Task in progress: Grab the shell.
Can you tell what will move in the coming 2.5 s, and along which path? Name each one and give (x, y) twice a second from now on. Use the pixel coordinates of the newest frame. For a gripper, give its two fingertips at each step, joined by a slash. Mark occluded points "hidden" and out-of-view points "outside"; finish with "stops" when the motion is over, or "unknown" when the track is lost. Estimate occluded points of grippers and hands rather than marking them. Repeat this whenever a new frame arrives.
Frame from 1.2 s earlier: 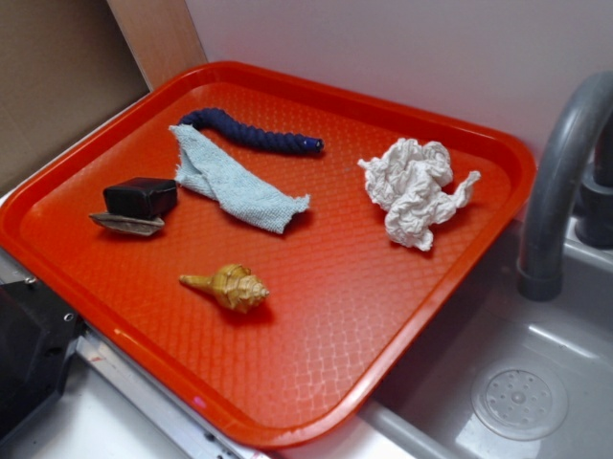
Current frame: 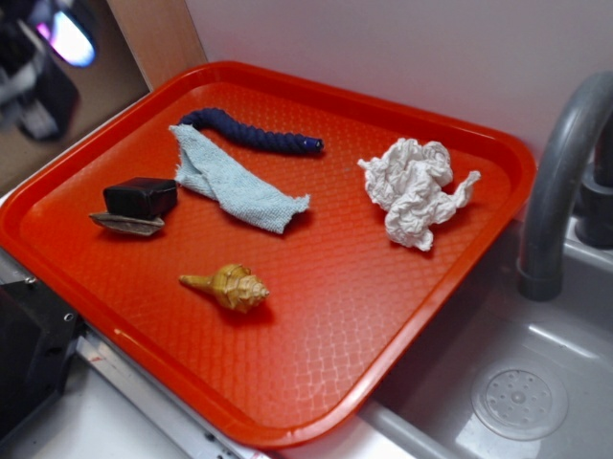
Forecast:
tan spiral seashell: (231, 287) (231, 287) (231, 287) (232, 286) (214, 234) (158, 108)
robot's right gripper: (138, 94)/(110, 158) (203, 205)/(175, 279) (238, 250)/(221, 320) (258, 270)/(244, 332) (237, 261)/(233, 316) (135, 91)/(168, 124)

